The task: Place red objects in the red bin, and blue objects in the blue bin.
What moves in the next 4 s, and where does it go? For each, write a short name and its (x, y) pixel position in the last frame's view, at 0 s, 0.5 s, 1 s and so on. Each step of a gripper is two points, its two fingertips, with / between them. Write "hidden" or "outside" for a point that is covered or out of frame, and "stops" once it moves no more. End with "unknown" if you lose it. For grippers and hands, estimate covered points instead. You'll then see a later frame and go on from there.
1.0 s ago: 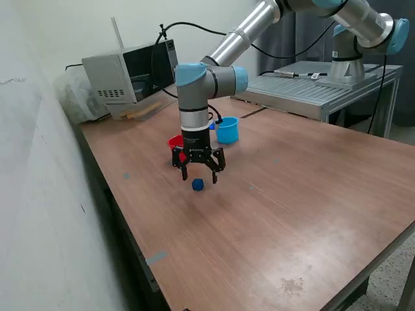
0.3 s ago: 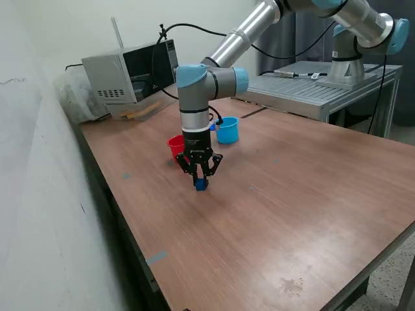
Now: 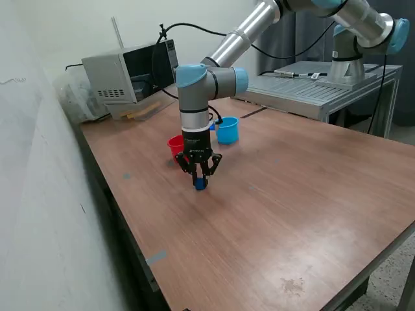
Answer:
blue block: (200, 184) (200, 156) (215, 121) (222, 107) (225, 107) hidden hidden hidden hidden
gripper: (201, 185)/(201, 185) (201, 157)/(201, 157) (217, 122)/(217, 122) (223, 108)/(223, 108) (226, 108)/(226, 108) (221, 105)/(233, 107) (221, 97)/(241, 100) (232, 62)/(248, 66) (263, 21)/(283, 23)

